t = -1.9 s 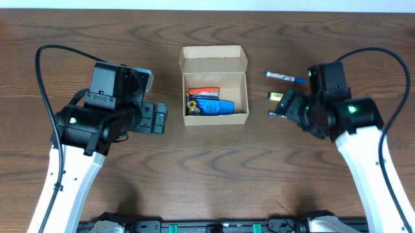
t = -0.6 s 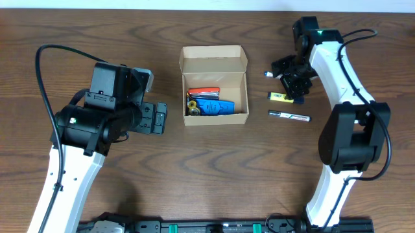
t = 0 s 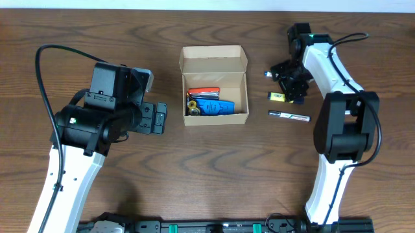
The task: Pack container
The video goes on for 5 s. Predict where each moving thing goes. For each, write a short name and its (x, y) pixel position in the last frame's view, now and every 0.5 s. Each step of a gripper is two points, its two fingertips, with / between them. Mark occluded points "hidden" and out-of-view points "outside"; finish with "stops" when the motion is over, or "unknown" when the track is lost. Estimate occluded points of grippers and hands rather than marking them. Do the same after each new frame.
yellow highlighter: (285, 98) (285, 94) (284, 91) (275, 84) (241, 73) (240, 89) (239, 99) stops
robot's right gripper: (277, 81)/(287, 101) (277, 86)/(285, 102) (281, 95)/(281, 96) (277, 79)/(278, 80) (237, 78)/(239, 78) (239, 90)/(241, 90) (230, 95)/(249, 97) (228, 80)/(251, 80) (278, 60)/(305, 56) (295, 60)/(320, 49) (283, 70)/(305, 54)

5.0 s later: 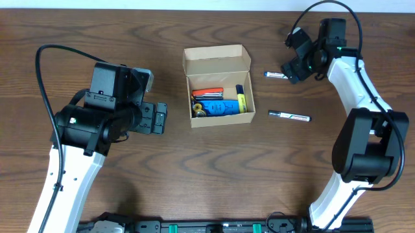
blue-capped white marker: (285, 76) (284, 77) (284, 79) (282, 77) (269, 70) (220, 86) (217, 98) (222, 95) (224, 91) stops
robot's right gripper: (283, 70)/(305, 54) (279, 82)/(295, 69) (280, 83)/(290, 76) (284, 83)/(285, 83) (277, 62)/(277, 62) (212, 89)/(213, 88) (214, 102)/(214, 95) (221, 98)/(223, 88) (279, 104)/(299, 79) (290, 102)/(313, 84) (285, 121)/(304, 104)

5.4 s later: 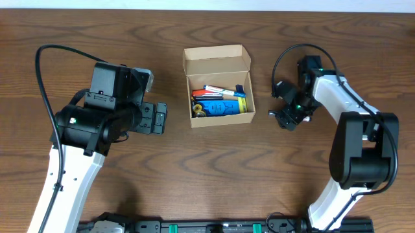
black-capped white marker: (289, 116) (289, 116) (289, 119) (275, 77) (242, 86) (230, 99) (229, 101) stops
robot's left gripper: (131, 107)/(165, 114) (131, 107)/(165, 114) (131, 107)/(165, 114) (131, 107)/(165, 114) (131, 107)/(165, 114) (131, 107)/(165, 114) (131, 107)/(165, 114) (132, 107)/(166, 114) (135, 76)/(166, 73) (157, 63)/(157, 62) (177, 64)/(178, 64)
robot's right gripper: (282, 126)/(299, 110) (285, 121)/(297, 110) (290, 118)/(291, 118) (273, 67)/(273, 67) (223, 88)/(223, 87) (224, 101)/(224, 101) (215, 110)/(215, 97) (253, 64)/(253, 64) (272, 60)/(272, 60) (257, 61)/(257, 61) (253, 63)/(253, 63)

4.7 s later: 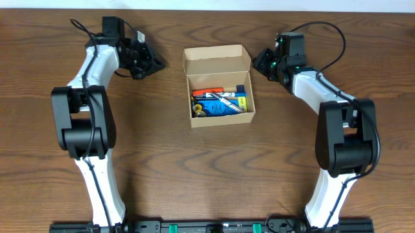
cardboard box with hinged lid: (219, 87) (219, 86) (220, 84) (219, 78) (217, 75) (212, 78) (206, 78) (200, 77) (197, 80) (195, 83) (195, 88)
yellow highlighter: (241, 99) (241, 99) (242, 100) (241, 101) (239, 99) (235, 101) (227, 101) (218, 101) (217, 102) (219, 103) (216, 109)
blue-capped white marker: (224, 95) (224, 95) (225, 95) (224, 95) (222, 95) (217, 96) (210, 94) (201, 92) (201, 94) (202, 97) (200, 99)
black-capped white marker: (227, 102) (226, 102) (226, 103) (225, 103) (224, 102) (221, 104) (212, 104) (203, 103) (202, 104) (203, 106) (197, 106)
robot's left gripper: (164, 66)/(164, 65) (183, 62)/(183, 62) (185, 60)/(185, 59) (186, 49)/(186, 49) (181, 53)/(181, 53) (176, 55)/(176, 54) (174, 60)/(174, 60) (169, 53)/(169, 53) (163, 61)/(164, 61) (161, 61)/(161, 61) (160, 60)/(160, 60)
robot's right gripper: (255, 60)/(255, 60) (251, 61)/(251, 61) (249, 58)/(249, 58) (251, 51)/(251, 51) (247, 43)/(247, 43) (244, 46)/(244, 46) (243, 54)/(243, 54) (241, 58)/(241, 58) (236, 59)/(236, 59) (233, 60)/(233, 60) (227, 62)/(227, 62)

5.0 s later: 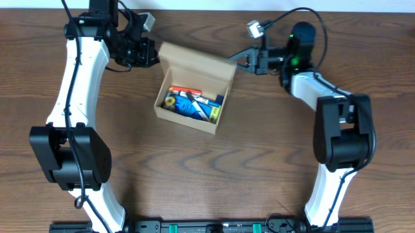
cardboard box with hinged lid: (195, 88) (196, 101) (196, 101) (196, 101) (196, 102) (196, 102) (196, 102) (195, 101) (198, 99) (204, 99) (204, 99)
robot's left gripper: (160, 60)/(160, 60) (162, 59)/(162, 59) (163, 73)/(164, 73) (169, 86)/(170, 87) (169, 101)/(170, 101) (169, 100)/(170, 100) (145, 85)/(145, 85) (148, 94)/(149, 94) (165, 105)/(165, 105) (160, 112)/(160, 112) (140, 129)/(141, 129)
robot's right gripper: (227, 62)/(227, 62) (212, 70)/(212, 70) (222, 55)/(222, 55) (239, 62)/(239, 62) (221, 93)/(221, 93) (215, 117)/(215, 117) (233, 112)/(233, 112) (232, 113)/(232, 113) (234, 97)/(234, 97) (248, 103)/(248, 103) (280, 129)/(280, 129)

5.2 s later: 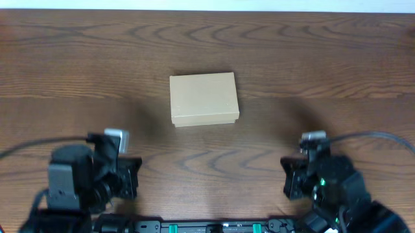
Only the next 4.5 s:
robot's left gripper: (139, 158)/(140, 158) (130, 177)/(159, 173) (130, 178)/(159, 173) (113, 162)/(147, 164) (117, 144)/(150, 150) (127, 141)/(158, 150) stops
robot's right gripper: (282, 158)/(282, 158) (259, 181)/(287, 177) (255, 185)/(282, 182) (255, 185)/(281, 182) (255, 185)/(281, 182) (255, 185)/(281, 182) (257, 183)/(284, 180) (263, 164)/(293, 153) (256, 161)/(285, 151) (256, 161)/(285, 151)

